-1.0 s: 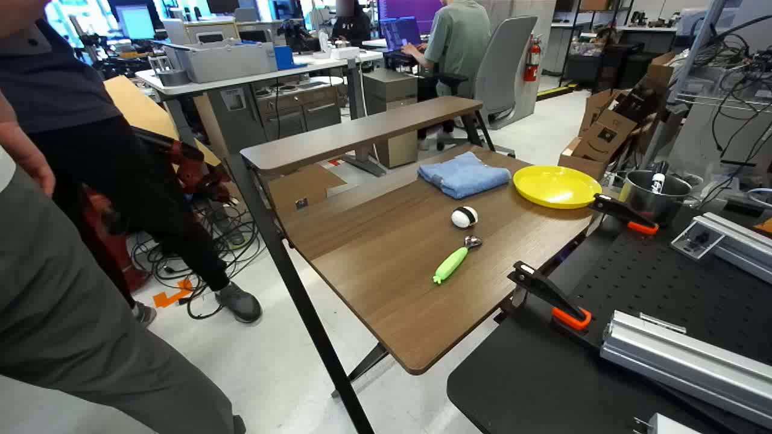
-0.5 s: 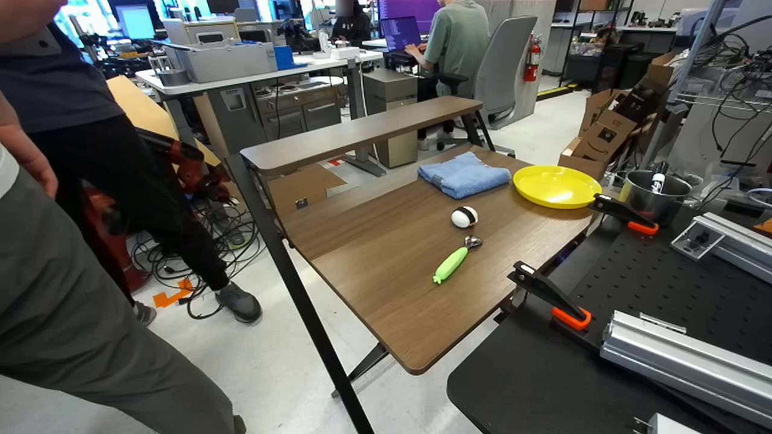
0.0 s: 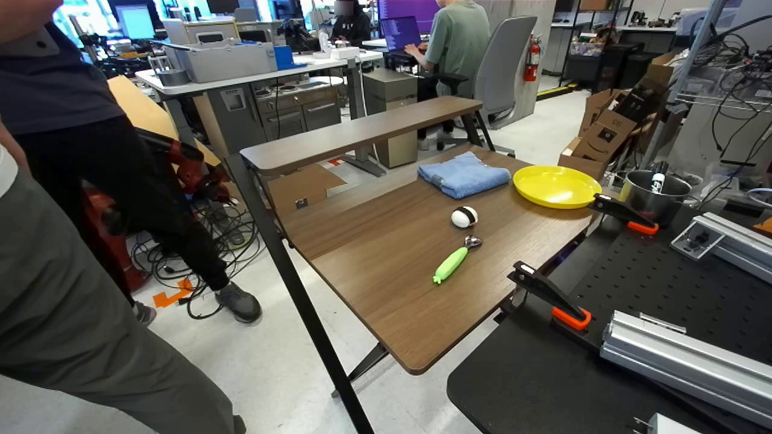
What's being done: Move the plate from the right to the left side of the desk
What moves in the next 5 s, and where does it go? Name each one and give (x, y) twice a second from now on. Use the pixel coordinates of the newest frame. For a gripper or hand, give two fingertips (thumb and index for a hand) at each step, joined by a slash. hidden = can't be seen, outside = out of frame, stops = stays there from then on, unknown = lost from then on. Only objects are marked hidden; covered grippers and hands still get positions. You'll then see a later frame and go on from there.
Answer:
yellow plate: (557, 187) (557, 187) (557, 187) (557, 187) (557, 187) (557, 187) (557, 187) (557, 187) (551, 184) (550, 178) (549, 160)
human hand: (29, 183)/(17, 190) outside outside outside outside outside outside outside outside outside (56, 177)/(35, 176)
gripper: outside (603, 49)/(584, 43) (587, 91)/(566, 90) (573, 123)/(553, 126) (571, 142)/(554, 147) (568, 150)/(559, 161) (560, 158)/(555, 169) (553, 166)/(551, 174) (552, 171)/(552, 172) (553, 161)/(553, 161) (552, 141)/(552, 142)

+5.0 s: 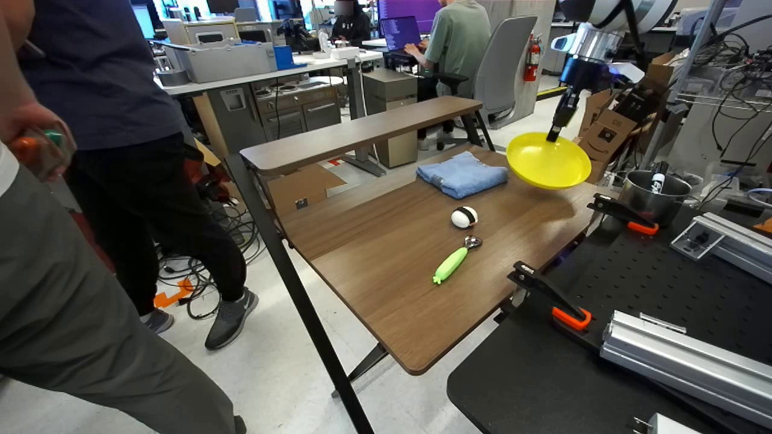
yellow plate: (549, 160) (537, 137) (498, 136) (458, 146) (421, 165) (401, 185) (393, 203) (380, 216) (370, 215) stops
human hand: (56, 177)/(35, 176) (97, 201)/(68, 196) (80, 199)/(49, 192) (68, 203)/(37, 191) (51, 201)/(21, 192) (45, 199)/(17, 193) (48, 198)/(23, 193) (52, 190)/(31, 184) (33, 140)/(10, 147) outside outside
gripper: (552, 141)/(552, 142) (539, 121)/(539, 121) (501, 121)/(501, 121) (467, 131)/(467, 131) (438, 145)/(437, 145) (421, 166)/(421, 166) (417, 185)/(417, 185) (407, 195)/(406, 195) (398, 196)/(397, 196) (402, 197)/(393, 202) (410, 188)/(387, 199)

